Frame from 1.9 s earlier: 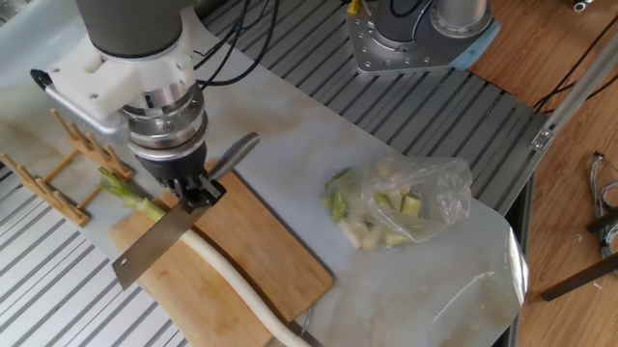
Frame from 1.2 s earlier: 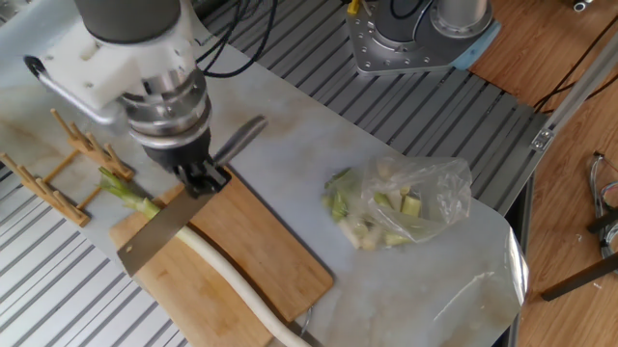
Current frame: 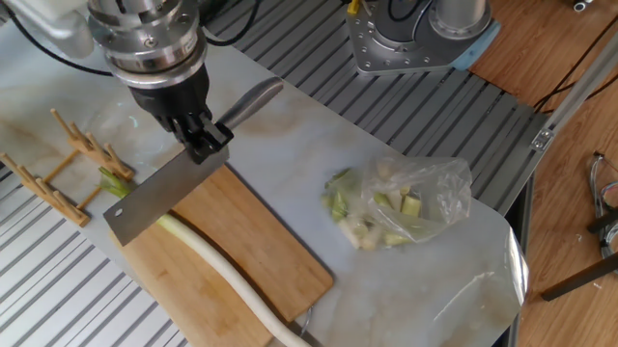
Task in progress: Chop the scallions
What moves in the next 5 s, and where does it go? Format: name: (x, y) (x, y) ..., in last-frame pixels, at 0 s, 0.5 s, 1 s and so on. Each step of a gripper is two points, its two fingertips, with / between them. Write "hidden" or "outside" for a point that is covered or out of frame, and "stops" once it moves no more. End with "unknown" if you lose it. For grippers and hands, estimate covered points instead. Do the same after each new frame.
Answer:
steel cleaver: (185, 171) (184, 178) (182, 192) (183, 223) (186, 242) (188, 253) (191, 255) (194, 254) (195, 255) stops
gripper: (201, 151)/(200, 150) (200, 156)/(200, 156) (197, 173)/(196, 173) (195, 210)/(194, 209) (196, 233)/(196, 232) (195, 246)/(195, 245) (199, 248)/(199, 247) (202, 247)/(201, 247) (204, 249)/(204, 249) stops

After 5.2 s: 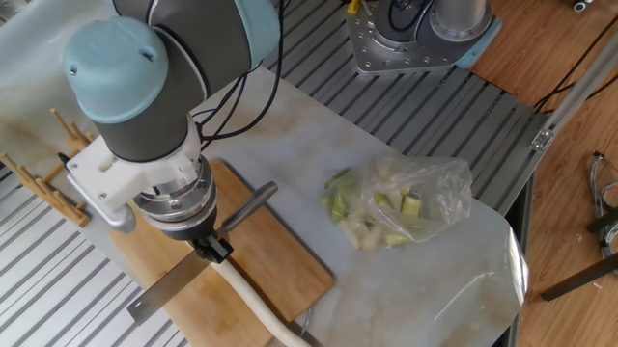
gripper: (207, 252)/(207, 251) (208, 251)/(208, 251) (210, 249)/(209, 249) (213, 248)/(212, 248) (210, 251)/(209, 251) (205, 257)/(205, 256) (204, 260)/(204, 260) (205, 262)/(204, 261) (206, 263)/(206, 262) stops

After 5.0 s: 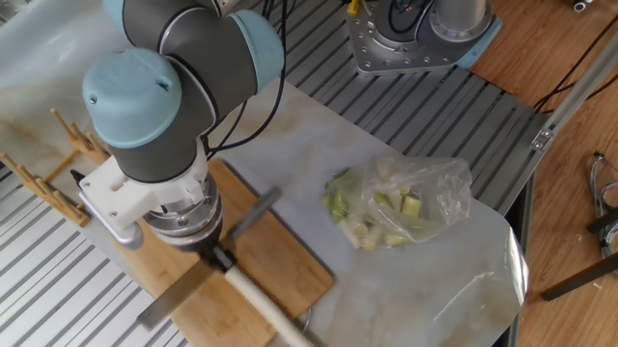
steel cleaver: (207, 261) (205, 265) (201, 267) (201, 267) (201, 267) (205, 255) (207, 253) (211, 250) (214, 247) (218, 244) (222, 240)
long scallion: (221, 264) (219, 265) (216, 267) (216, 267) (216, 267) (217, 262) (218, 261) (220, 258) (223, 256) (226, 254) (228, 252)
gripper: (209, 266)/(208, 266) (205, 266)/(205, 265) (202, 264)/(202, 263) (202, 262)/(202, 261) (205, 259)/(205, 258) (211, 252)/(211, 251) (215, 250)/(214, 249) (220, 246)/(220, 246) (224, 240)/(223, 239) (226, 239)/(225, 238) (231, 233)/(230, 232)

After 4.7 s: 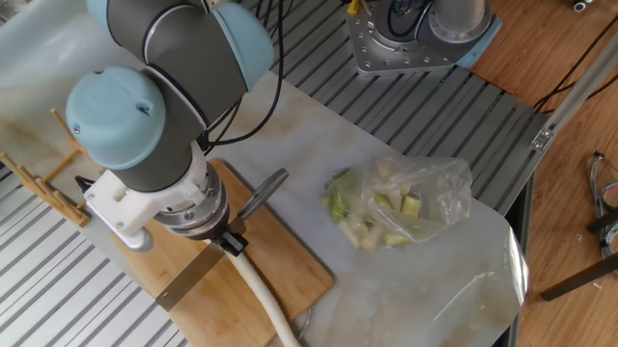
steel cleaver: (218, 244) (224, 237) (224, 240) (216, 244) (211, 247) (207, 248) (205, 250) (200, 254) (203, 248) (204, 244) (206, 244)
gripper: (226, 238)/(225, 238) (232, 232)/(232, 231) (231, 237)/(230, 236) (226, 237)/(225, 237) (216, 244)/(216, 243) (211, 250)/(210, 249) (208, 251)/(208, 251) (207, 250)/(207, 250) (211, 244)/(211, 244) (212, 238)/(212, 238) (218, 235)/(217, 234)

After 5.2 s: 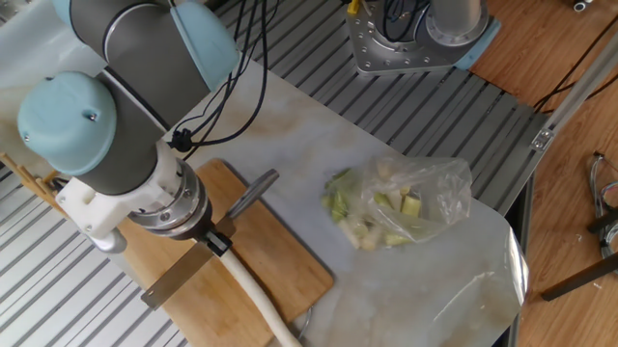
steel cleaver: (207, 244) (215, 234) (216, 234) (218, 234) (213, 237) (203, 241) (208, 239) (211, 236) (219, 227) (220, 228) (213, 233)
gripper: (219, 233)/(219, 232) (224, 229)/(223, 229) (225, 228)/(225, 227) (227, 227)/(227, 227) (223, 231)/(223, 231) (213, 235)/(212, 234) (214, 235)/(213, 235) (223, 227)/(222, 227) (227, 223)/(226, 222) (228, 224)/(227, 223) (222, 228)/(221, 227)

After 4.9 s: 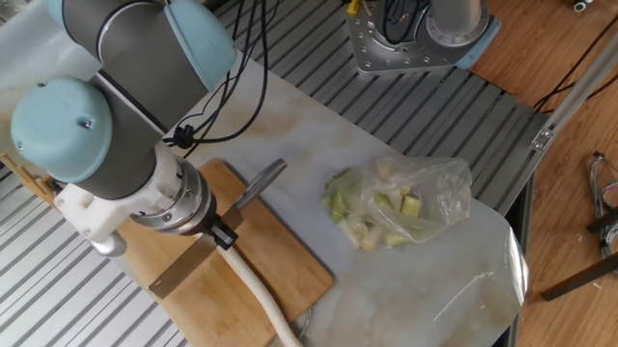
steel cleaver: (214, 232) (206, 236) (197, 240) (194, 236) (195, 227) (196, 219) (211, 184) (223, 155) (224, 141) (212, 141) (196, 146)
gripper: (223, 227)/(222, 227) (213, 230)/(213, 229) (205, 234)/(205, 233) (197, 237)/(197, 237) (199, 232)/(199, 232) (206, 211)/(205, 211) (223, 170)/(222, 169) (235, 141)/(234, 140) (238, 123)/(237, 122) (227, 123)/(227, 122) (212, 127)/(211, 126)

